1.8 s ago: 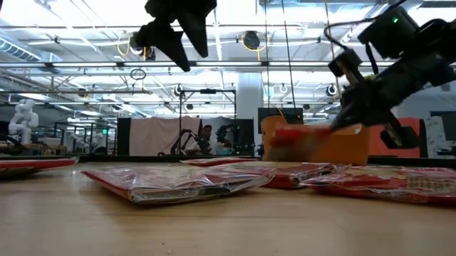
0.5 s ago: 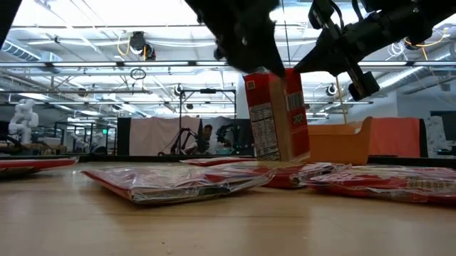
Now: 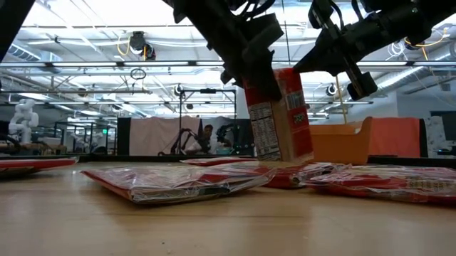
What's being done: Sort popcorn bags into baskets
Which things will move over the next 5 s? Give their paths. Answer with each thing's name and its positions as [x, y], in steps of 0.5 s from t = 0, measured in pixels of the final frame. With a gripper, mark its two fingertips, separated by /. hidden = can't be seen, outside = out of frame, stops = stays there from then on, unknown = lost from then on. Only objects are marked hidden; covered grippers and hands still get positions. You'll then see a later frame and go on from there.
red wrapped popcorn bag: [279, 117] [271, 98] [256, 45] [249, 25] [253, 29] [259, 34] [259, 34] [261, 30] [268, 20] [276, 9] [283, 38]
robot's left gripper: [275, 99]/[280, 97] [270, 80]/[271, 80] [254, 25]/[255, 25] [246, 16]/[247, 17] [253, 21]/[253, 23] [258, 27]/[258, 29] [258, 26]/[259, 29] [242, 20]/[250, 31] [205, 3]/[219, 2] [174, 10]/[181, 5] [162, 25]/[166, 23]
robot's right gripper: [293, 70]/[293, 70] [287, 50]/[290, 58] [290, 12]/[291, 29] [287, 23]/[286, 36] [276, 28]/[274, 40] [272, 33]/[271, 44] [271, 37]/[271, 41] [272, 38]/[272, 41] [282, 27]/[282, 29] [288, 3]/[288, 6] [291, 27]/[292, 29]

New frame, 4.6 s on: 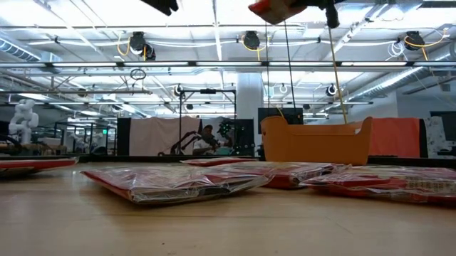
red wrapped popcorn bag: [278, 7] [285, 45] [292, 83] [297, 115] [299, 123] [302, 131] [301, 138] [297, 140] stops
robot's left gripper: [171, 15]/[177, 11] [162, 27]/[166, 24] [173, 51]/[177, 48] [174, 59]/[178, 56] [173, 63]/[177, 61] [172, 66]/[176, 65] [175, 64]/[179, 63] [175, 64]/[179, 63] [176, 64]/[180, 62] [172, 63]/[176, 59] [129, 70]/[134, 66]
robot's right gripper: [290, 2]/[290, 5] [291, 38]/[292, 40] [297, 83]/[299, 84] [297, 112]/[299, 113] [300, 116]/[302, 116] [303, 117]/[307, 119] [294, 125]/[302, 128] [286, 116]/[293, 120] [292, 95]/[299, 100] [286, 67]/[292, 74] [282, 46]/[289, 55]

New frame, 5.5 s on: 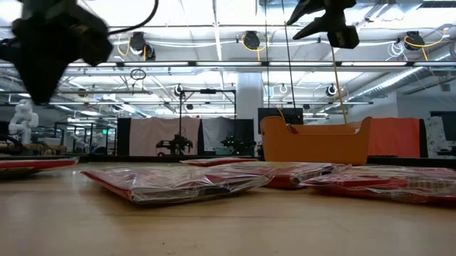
red wrapped popcorn bag: [20, 167] [20, 167] [19, 167] [20, 165] [35, 156] [65, 144] [117, 124] [153, 109] [177, 95] [196, 84] [200, 79]
robot's left gripper: [33, 106]/[41, 104] outside outside outside outside [27, 114]/[27, 114] [108, 77]/[108, 77] [144, 65]/[144, 65] [170, 49]/[170, 49] [180, 45]/[180, 45] [180, 44]/[181, 44]
robot's right gripper: [289, 26]/[295, 38] [290, 24]/[296, 36] [289, 26]/[295, 38] [289, 27]/[295, 38] [287, 24]/[292, 36] [275, 1]/[279, 15] outside/[229, 5] [194, 43]/[200, 64] [192, 59]/[198, 78] [202, 78]/[206, 86] [207, 74]/[209, 78]

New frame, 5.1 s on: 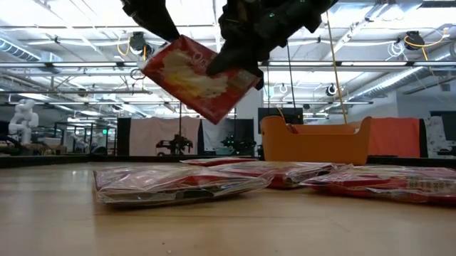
red wrapped popcorn bag: [200, 78] [241, 65] [277, 51] [292, 41] [298, 66] [303, 91] [307, 113] [308, 125] [311, 133] [308, 134] [302, 134]
robot's left gripper: [179, 45]/[181, 43] [159, 47]/[167, 39] [150, 51]/[155, 47] [151, 51]/[155, 47] [156, 54]/[160, 52] [175, 51]/[179, 49] stops
robot's right gripper: [210, 73]/[212, 77] [248, 56]/[249, 61] [280, 45]/[283, 48] [298, 32]/[300, 35] [314, 64]/[317, 65] [306, 88]/[310, 89] [309, 106]/[313, 107] [307, 117]/[312, 118] [309, 128]/[314, 130] [303, 130]/[309, 132] [292, 126]/[303, 130]

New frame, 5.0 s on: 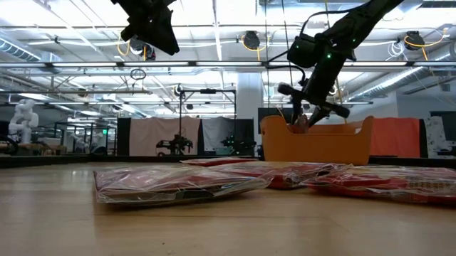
robot's left gripper: [175, 55]/[179, 52] [175, 55]/[179, 52] [175, 55]/[179, 52] [175, 55]/[179, 52] [175, 55]/[179, 52] [174, 55]/[178, 53] [172, 57]/[176, 53] [169, 52]/[173, 47] [166, 44]/[169, 38] stops
robot's right gripper: [292, 126]/[303, 130] [287, 125]/[299, 130] [290, 114]/[301, 120] [293, 123]/[297, 126] [290, 115]/[293, 117] [295, 80]/[297, 82] [307, 49]/[310, 52] [385, 38]/[390, 41] outside outside outside

